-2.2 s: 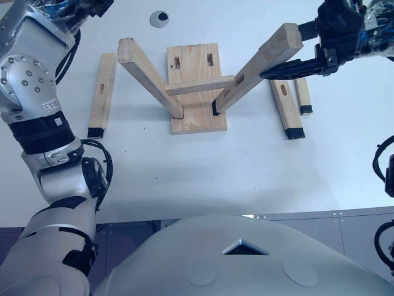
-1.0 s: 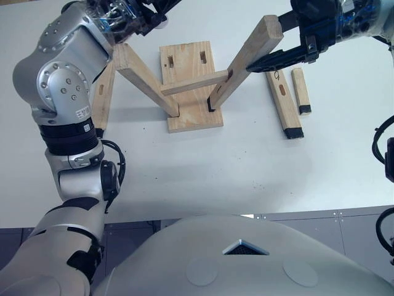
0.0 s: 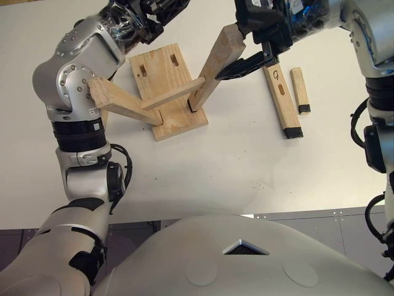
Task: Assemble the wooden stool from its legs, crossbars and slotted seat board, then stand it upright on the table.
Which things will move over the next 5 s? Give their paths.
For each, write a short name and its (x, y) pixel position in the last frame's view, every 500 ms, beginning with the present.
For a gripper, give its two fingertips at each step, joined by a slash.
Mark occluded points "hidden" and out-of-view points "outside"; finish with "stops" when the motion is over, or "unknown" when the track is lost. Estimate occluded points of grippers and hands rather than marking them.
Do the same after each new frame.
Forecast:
slotted wooden seat board: (168, 91) (156, 92) (153, 93) (153, 94) (182, 89) (187, 88) (185, 88) (185, 88) (188, 93) (186, 92) (182, 89)
wooden stool leg: (124, 102) (100, 101) (93, 104) (94, 105) (124, 88) (129, 88) (127, 87) (128, 88) (126, 91) (125, 91) (119, 85)
wooden stool leg: (218, 67) (198, 69) (191, 72) (191, 73) (225, 80) (230, 80) (229, 80) (229, 80) (226, 89) (225, 86) (220, 84)
wooden crossbar: (173, 94) (154, 95) (147, 98) (148, 99) (177, 94) (182, 94) (180, 94) (180, 94) (179, 99) (177, 98) (172, 95)
left gripper: (185, 0)/(191, 0) outside (105, 64)/(111, 65) (115, 83)/(121, 86) (151, 78)/(156, 81) outside outside (195, 70)/(200, 73) (191, 68)/(197, 71) (189, 67)/(194, 70) outside
right gripper: (216, 49)/(215, 78) (196, 52)/(196, 80) (193, 52)/(194, 85) (213, 65)/(213, 93) (220, 75)/(220, 97) (261, 60)/(256, 67) (261, 62)/(255, 65) (260, 68)/(255, 70) (220, 86)/(218, 91) (213, 76)/(210, 80) (274, 34)/(253, 42)

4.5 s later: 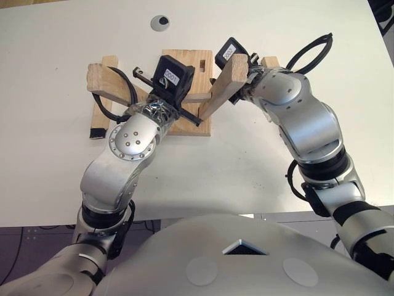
slotted wooden seat board: (186, 92) (182, 89) (184, 89) (190, 91) (199, 87) (195, 85) (190, 79) (185, 74) (187, 76) (192, 107) (194, 110)
wooden stool leg: (125, 91) (119, 85) (123, 83) (145, 85) (158, 75) (145, 65) (133, 50) (121, 35) (119, 35) (153, 36) (156, 37)
wooden stool leg: (225, 86) (220, 84) (223, 83) (241, 76) (249, 64) (231, 68) (202, 64) (174, 60) (169, 65) (123, 86) (122, 89)
wooden crossbar: (177, 98) (172, 95) (175, 94) (194, 92) (204, 83) (188, 79) (168, 68) (148, 57) (146, 58) (147, 67) (148, 69)
left gripper: (189, 67)/(194, 70) outside (84, 40)/(91, 39) (124, 76)/(131, 79) (144, 79)/(149, 83) (133, 84)/(138, 87) (139, 88)/(143, 91) (145, 92)/(148, 96) (151, 97)/(155, 100) (153, 74)/(158, 78) (122, 91)/(125, 95)
right gripper: (213, 76)/(210, 80) (274, 34)/(253, 42) (299, 32)/(277, 36) (268, 54)/(259, 59) (256, 79)/(251, 83) (250, 96)/(248, 100) (239, 80)/(238, 83) (228, 64)/(228, 67) (171, 68)/(171, 73) (150, 91)/(150, 95) (200, 66)/(200, 69)

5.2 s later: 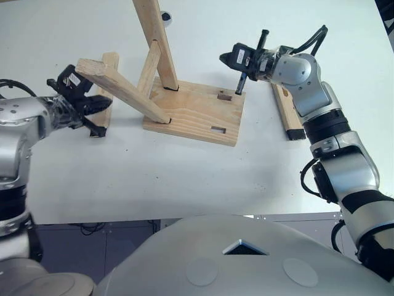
slotted wooden seat board: (195, 111) (196, 107) (197, 102) (198, 100) stops
wooden stool leg: (158, 37) (185, 34) (212, 31) (224, 29) stops
wooden stool leg: (122, 89) (139, 65) (155, 41) (162, 31) stops
wooden crossbar: (148, 70) (166, 53) (184, 36) (192, 28) stops
wooden crossbar with black tip: hidden hidden (304, 92) (304, 92) (304, 92) (304, 92) (321, 82) hidden hidden hidden hidden
left gripper: (109, 97)/(112, 102) (133, 94)/(136, 98) (157, 90)/(160, 94) (146, 64)/(150, 67) (113, 25)/(118, 25) (111, 36)/(116, 36) outside outside outside outside outside
right gripper: (220, 56)/(220, 59) (222, 75)/(222, 78) (224, 94)/(223, 98) (260, 93)/(255, 97) (320, 79)/(307, 84) (314, 102)/(297, 107) (331, 96)/(318, 99) outside outside outside (243, 0)/(219, 0)

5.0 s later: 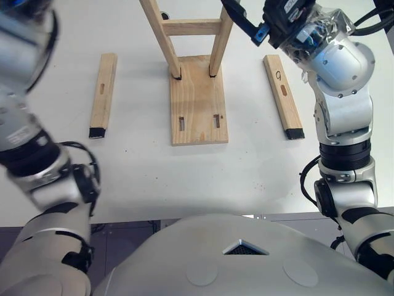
wooden stool leg: (104, 95) (104, 95) (104, 95) (104, 95) (103, 96) (101, 96) (100, 96) (98, 97) (97, 98) (95, 81) (113, 7)
wooden crossbar with black tip: hidden (67, 33) (69, 59) (78, 68) (81, 71) (83, 74) (81, 74) (78, 75) (76, 76) (74, 78) hidden
left gripper: outside (47, 9)/(56, 8) (50, 43)/(58, 41) (60, 51)/(68, 50) (65, 56)/(73, 55) (70, 64)/(79, 63) (75, 80)/(88, 81) (79, 96)/(96, 98) (83, 106)/(101, 109) (83, 89)/(103, 91) (101, 0)/(126, 4)
right gripper: (243, 0)/(219, 0) (289, 0)/(257, 0) (308, 0)/(277, 0) (302, 0)/(270, 0) (300, 0)/(268, 0) (298, 0)/(266, 0) (298, 0)/(265, 0) (297, 0)/(264, 0) (297, 0)/(263, 0) (297, 0)/(263, 0) outside

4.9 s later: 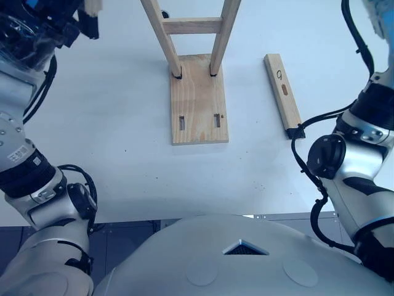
wooden stool leg: (90, 3) (206, 22) (215, 30) (211, 22) (241, 31) (256, 55) (260, 67) (263, 74) (265, 82) (264, 80) (262, 77)
wooden crossbar with black tip: hidden hidden hidden hidden (215, 5) (208, 48) (208, 66) (210, 76) (212, 85) (210, 86) (209, 88)
left gripper: (77, 0)/(102, 0) (198, 0)/(226, 20) (203, 9)/(228, 39) (199, 4)/(222, 36) (136, 1)/(158, 9) (158, 66)/(174, 81) (171, 90)/(182, 104) (176, 99)/(184, 109) (182, 109)/(186, 115) (186, 109)/(191, 114) (191, 108)/(196, 113)
right gripper: outside outside outside outside (262, 0)/(255, 0) (250, 27)/(245, 38) (248, 44)/(245, 60) (249, 57)/(247, 76) (251, 69)/(250, 92) (248, 68)/(248, 92) (245, 67)/(246, 91)

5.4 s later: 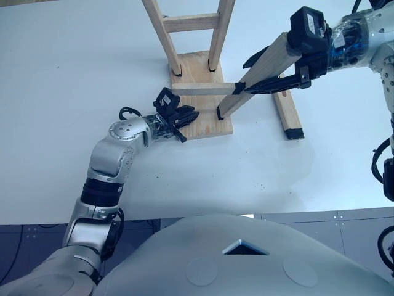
slotted wooden seat board: (200, 95) (199, 93) (197, 90) stops
wooden crossbar: (191, 22) (190, 20) (190, 17) (189, 15) (190, 14) stops
wooden stool leg: (261, 75) (254, 73) (248, 72) (243, 70) stops
wooden crossbar with black tip: (208, 89) (203, 87) (198, 86) (194, 85) stops
wooden leg marked 9: (284, 97) (284, 97) (284, 97) (284, 97) (284, 97) (284, 97) (293, 79) (313, 8) (244, 6) (228, 14) (208, 23)
left gripper: (195, 108)/(199, 113) (172, 101)/(176, 104) (149, 93)/(153, 95) (128, 86)/(133, 86) (118, 77)/(123, 77) (108, 68)/(113, 68) (100, 60)/(105, 60) outside outside outside outside
right gripper: (243, 67)/(244, 91) (237, 65)/(237, 90) (231, 63)/(231, 89) (231, 64)/(229, 90) (255, 78)/(245, 98) (278, 92)/(261, 106) (306, 84)/(282, 93) (323, 7)/(300, 11) (240, 0)/(230, 0) (229, 1)/(215, 9) (212, 3)/(196, 38)

